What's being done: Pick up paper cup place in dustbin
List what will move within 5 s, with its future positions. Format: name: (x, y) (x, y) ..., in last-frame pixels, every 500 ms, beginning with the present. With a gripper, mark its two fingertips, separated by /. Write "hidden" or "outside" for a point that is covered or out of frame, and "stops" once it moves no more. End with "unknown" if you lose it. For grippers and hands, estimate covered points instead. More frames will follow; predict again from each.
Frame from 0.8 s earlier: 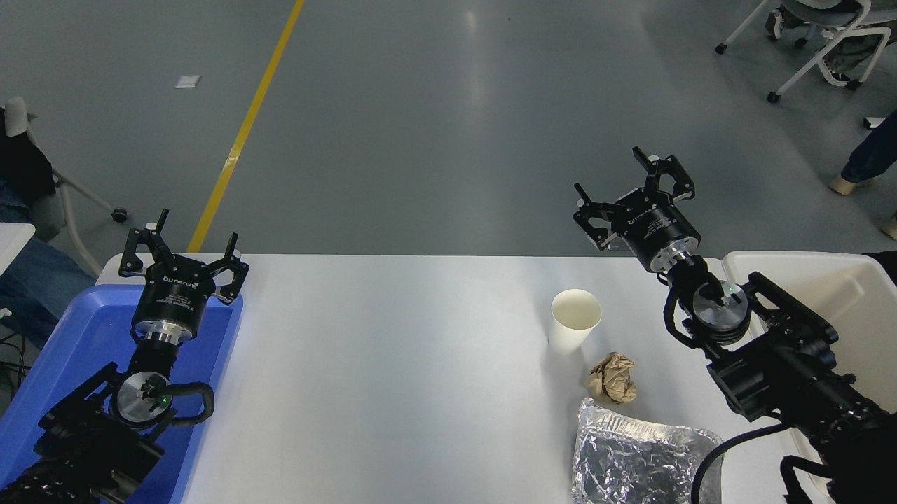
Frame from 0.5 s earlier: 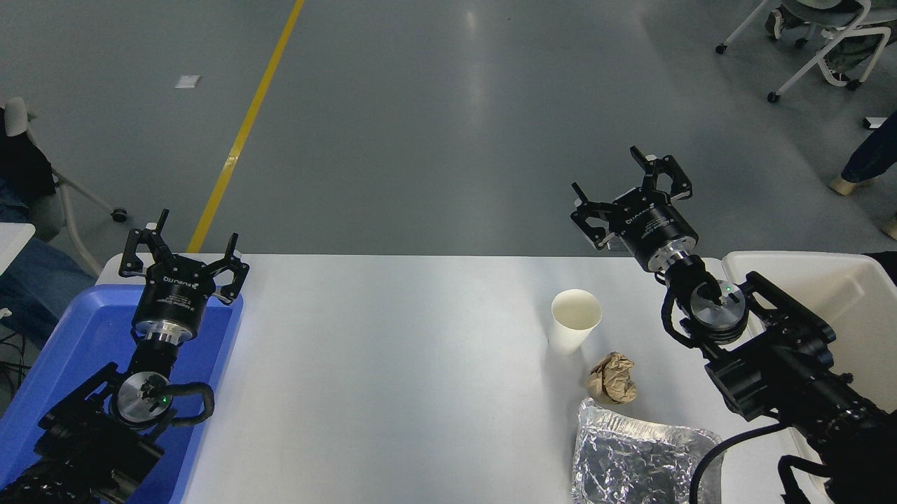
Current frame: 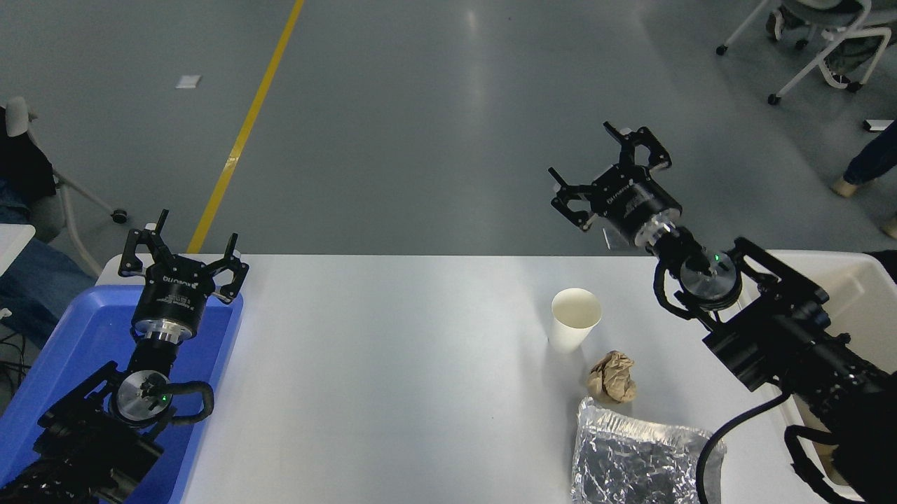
white paper cup: (573, 321) (573, 321) (573, 321) (573, 321) (573, 321) (573, 321) (573, 321) (573, 321) (577, 314) (598, 266) (618, 196)
robot's right gripper: (603, 132)/(554, 173) (523, 98)/(519, 162) (501, 209)/(558, 225) (565, 297)/(640, 288) (576, 308)/(652, 300) (573, 261)/(633, 252) (576, 283)/(630, 277) (601, 304)/(603, 304) (602, 312)/(602, 312) (620, 264)/(620, 264) (652, 165)/(652, 165)

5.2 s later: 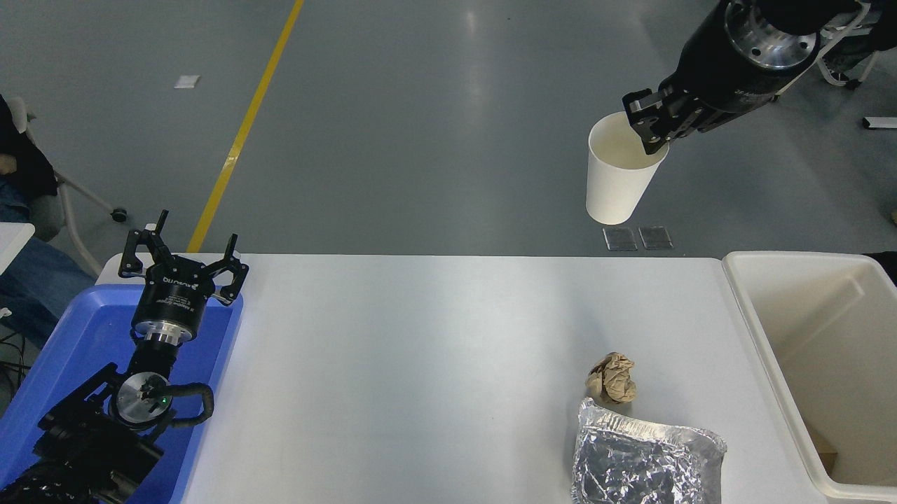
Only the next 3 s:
white paper cup: (622, 167) (801, 194) (881, 264) (869, 338) hidden hidden hidden
robot's right gripper: (660, 144)/(660, 144) (870, 144)/(870, 144) outside outside (836, 358)/outside (788, 292)/(857, 301) (631, 276)/(702, 282)

